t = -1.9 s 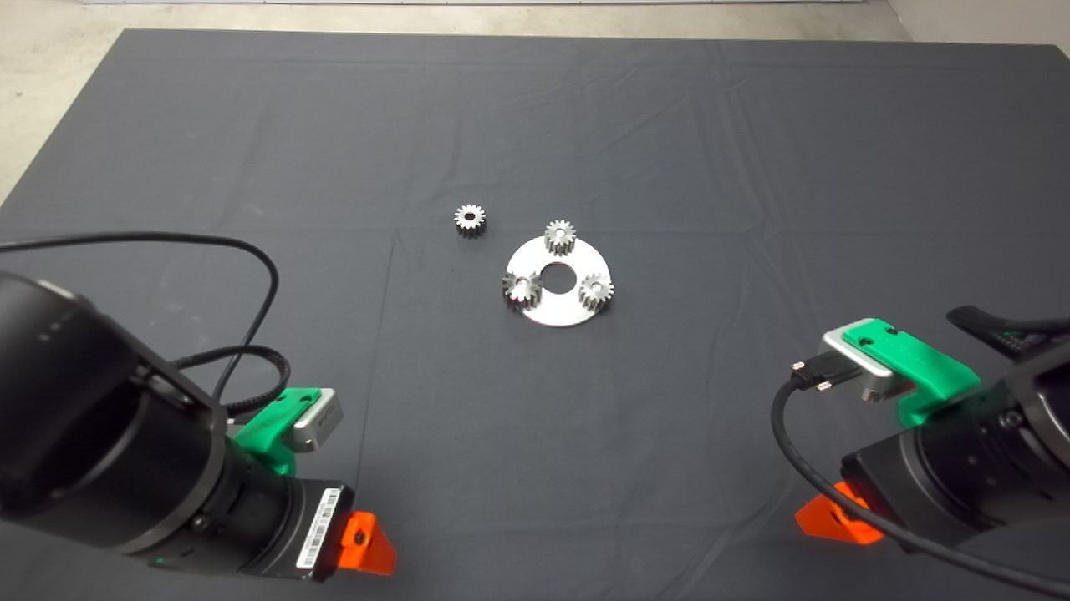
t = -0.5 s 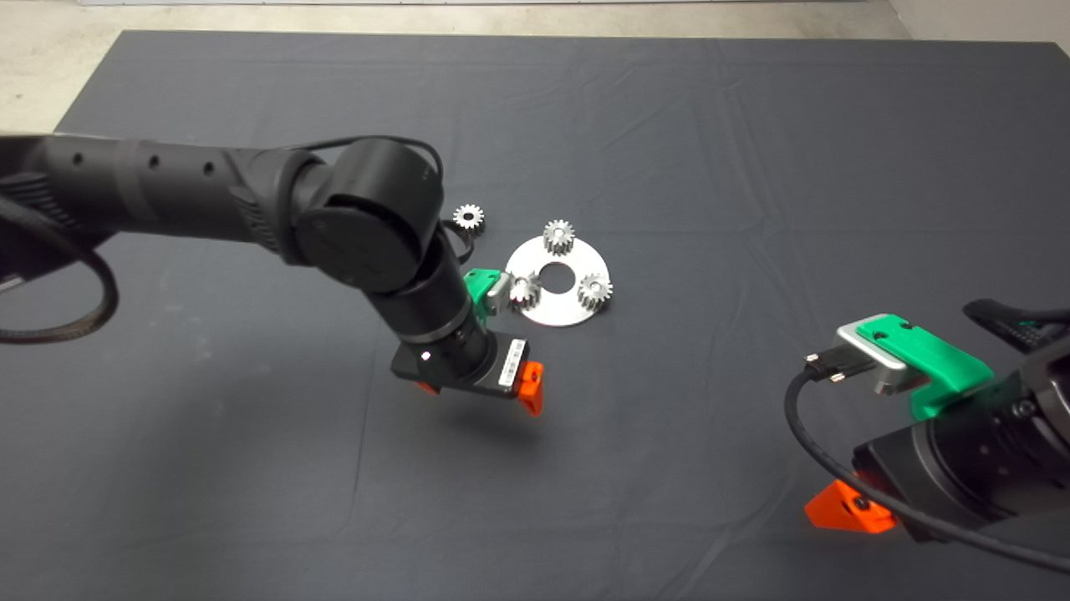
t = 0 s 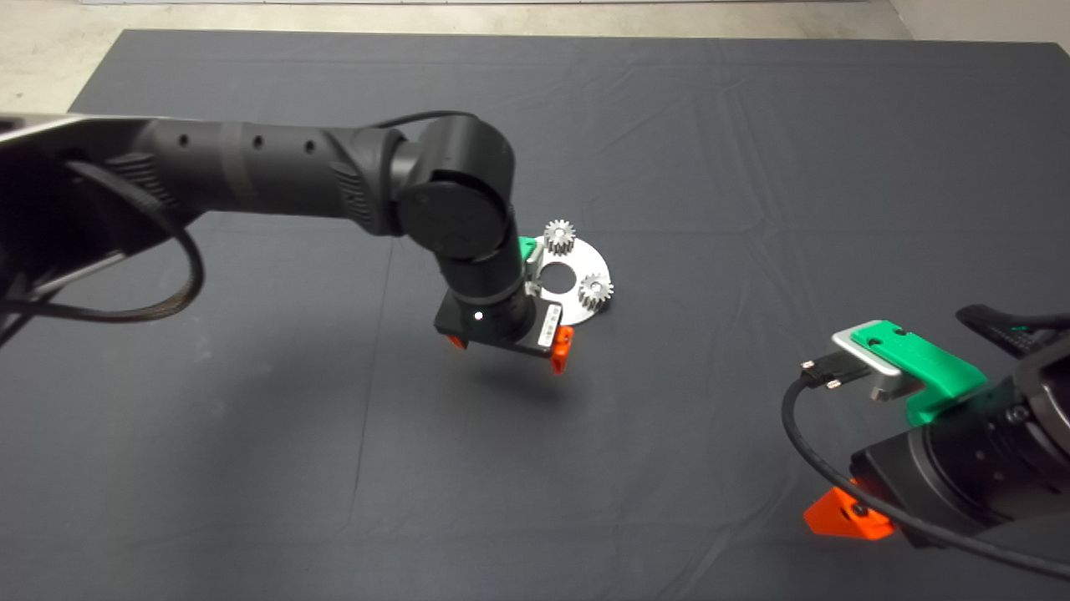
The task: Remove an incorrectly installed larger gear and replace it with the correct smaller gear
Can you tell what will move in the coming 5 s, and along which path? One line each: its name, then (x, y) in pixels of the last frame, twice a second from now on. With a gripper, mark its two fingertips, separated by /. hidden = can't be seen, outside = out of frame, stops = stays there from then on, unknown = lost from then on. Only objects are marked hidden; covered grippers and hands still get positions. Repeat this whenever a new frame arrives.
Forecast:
robot's left gripper: (471, 351)/(551, 365) (471, 326)/(548, 337) (480, 301)/(552, 313) (483, 284)/(552, 298) (478, 293)/(545, 306) (483, 290)/(549, 302) (484, 285)/(547, 296) (488, 285)/(544, 295) (494, 288)/(541, 296) (499, 289)/(539, 295) (503, 290)/(537, 295)

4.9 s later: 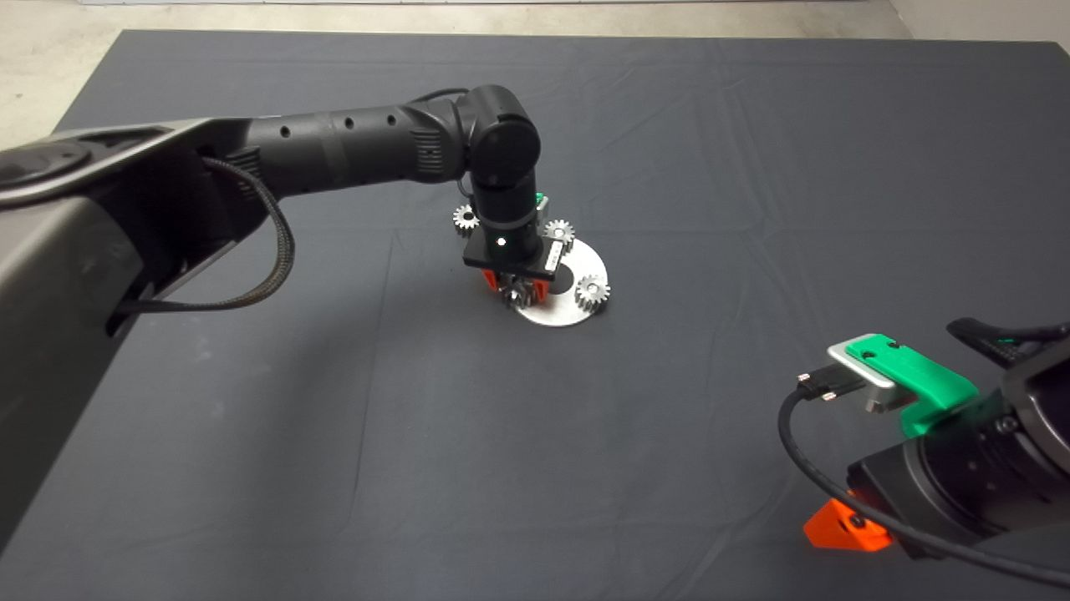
large dark metal gear: (518, 290) (517, 292) (515, 294) (513, 294) (498, 276) (458, 268) (439, 289) (420, 310) (426, 318) (432, 323) (433, 326)
robot's left gripper: (503, 290)/(537, 295) (505, 291)/(536, 296) (508, 293)/(538, 298) (504, 299)/(534, 303) (501, 283)/(532, 287) (453, 274)/(484, 275) (408, 291)/(440, 293) (405, 317)/(436, 319) (419, 313)/(450, 315) (424, 327)/(454, 329) (423, 327)/(454, 328)

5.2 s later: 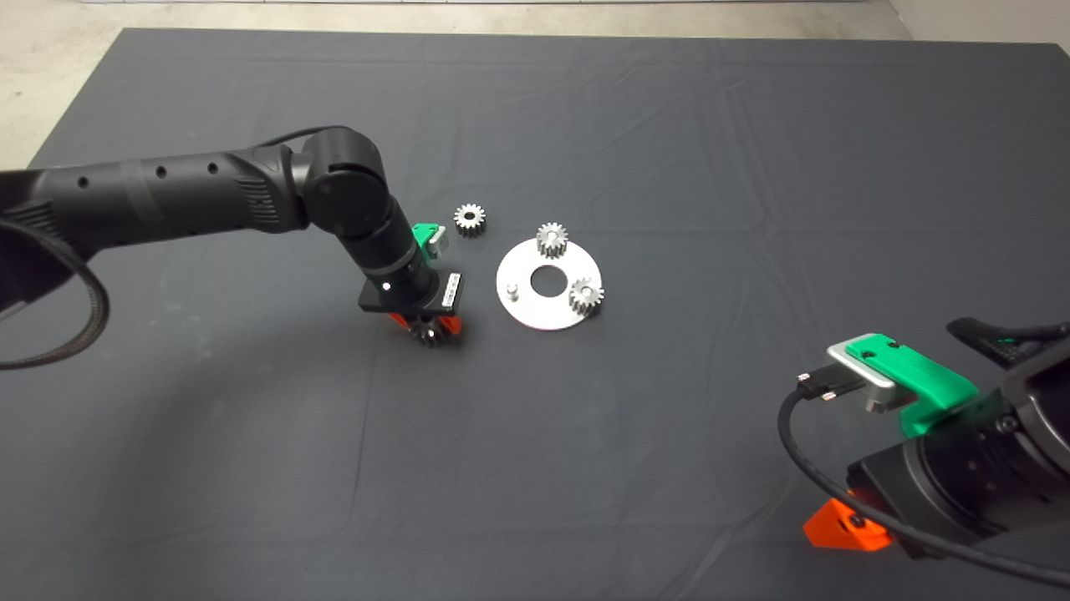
robot's left gripper: (421, 327)/(454, 328) (416, 323)/(454, 325) (390, 247)/(440, 252) (437, 220)/(493, 227) (436, 214)/(499, 222) (453, 220)/(522, 230) (453, 265)/(519, 274) (433, 251)/(499, 258) (406, 235)/(470, 238) (418, 222)/(480, 225) (429, 215)/(491, 219)
robot's right gripper: (826, 534)/(931, 492) (826, 534)/(931, 492) (825, 533)/(930, 491) (826, 532)/(930, 491) (845, 468)/(927, 421) (833, 375)/(906, 340) (829, 367)/(901, 332) (829, 356)/(901, 321) (827, 334)/(899, 297) stops

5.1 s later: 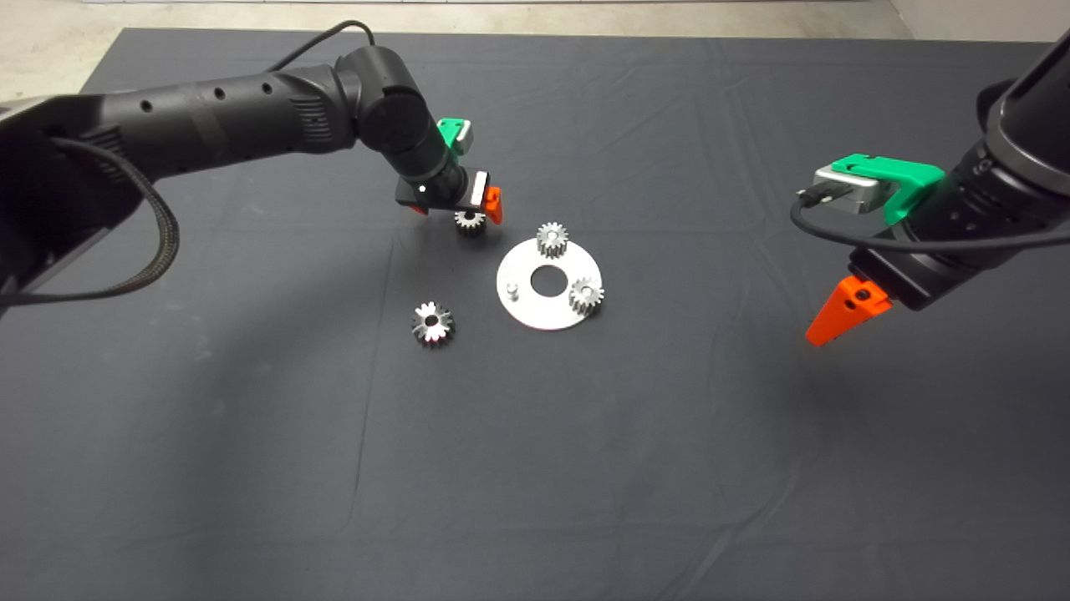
robot's left gripper: (432, 214)/(493, 219) (449, 211)/(509, 217) (446, 214)/(503, 220) (449, 214)/(500, 220) (452, 219)/(497, 225) (458, 224)/(499, 230) (464, 220)/(499, 226) (465, 220)/(496, 226) (476, 222)/(501, 227) stops

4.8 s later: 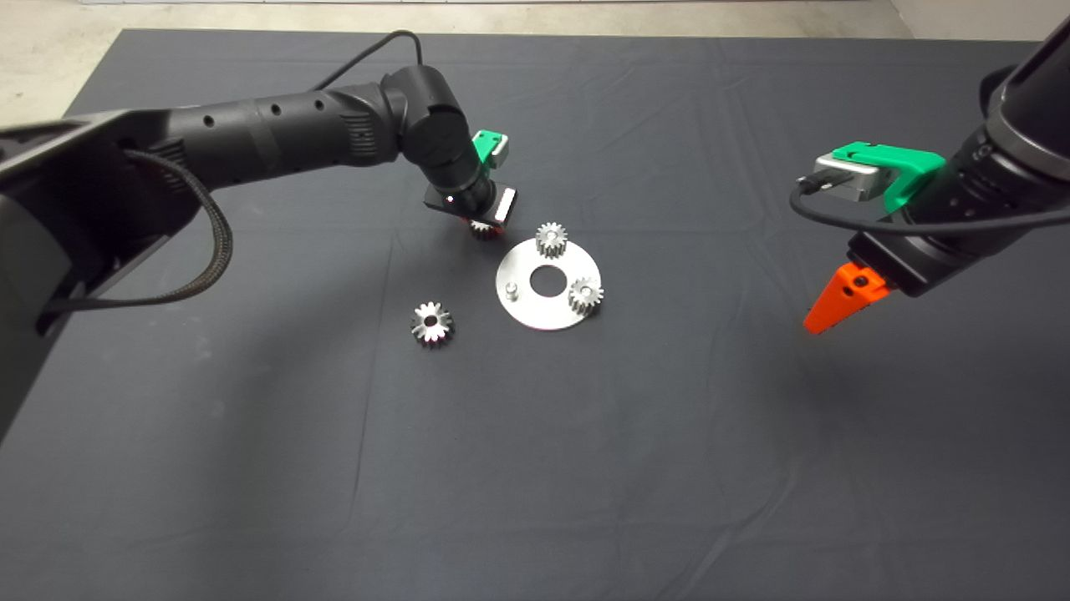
small silver gear: (483, 224) (475, 205) (466, 186) (471, 230) (455, 284) (486, 290) (490, 286) (506, 288) stops
robot's left gripper: (477, 222)/(497, 227) (464, 220)/(483, 225) (454, 180)/(478, 182) (466, 225)/(492, 228) (442, 275)/(470, 279) (473, 291)/(500, 296) (483, 278)/(508, 282) (488, 276)/(513, 282) (499, 268)/(523, 274) stops

